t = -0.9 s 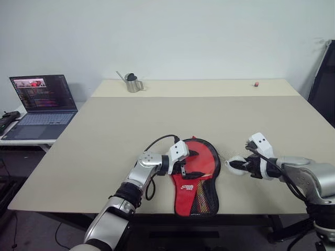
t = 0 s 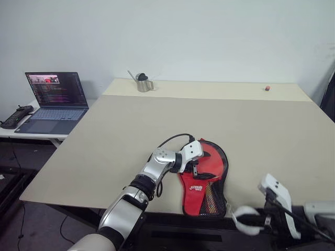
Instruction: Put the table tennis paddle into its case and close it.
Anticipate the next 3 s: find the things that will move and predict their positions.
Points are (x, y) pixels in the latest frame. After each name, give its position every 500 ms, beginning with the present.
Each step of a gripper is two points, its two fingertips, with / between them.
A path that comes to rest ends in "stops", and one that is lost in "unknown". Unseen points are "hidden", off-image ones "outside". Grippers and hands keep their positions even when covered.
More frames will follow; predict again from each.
white round zipper pull: (247, 220) (241, 234) (239, 241) (243, 231) (211, 235) (203, 233) (210, 227)
red and black paddle case: (204, 177) (204, 178) (204, 178) (204, 178) (200, 177) (195, 178) (195, 178)
left gripper: (217, 176)/(211, 155) (216, 176)/(211, 156) (216, 176)/(210, 156) (216, 175)/(210, 155) (212, 175)/(205, 154) (174, 160)/(161, 145) (161, 147)/(143, 136)
right gripper: (236, 219)/(238, 216) (230, 233)/(232, 231) (226, 240)/(229, 237) (226, 230)/(233, 219) (220, 152)/(232, 143) (222, 141)/(233, 132) (239, 139)/(250, 131)

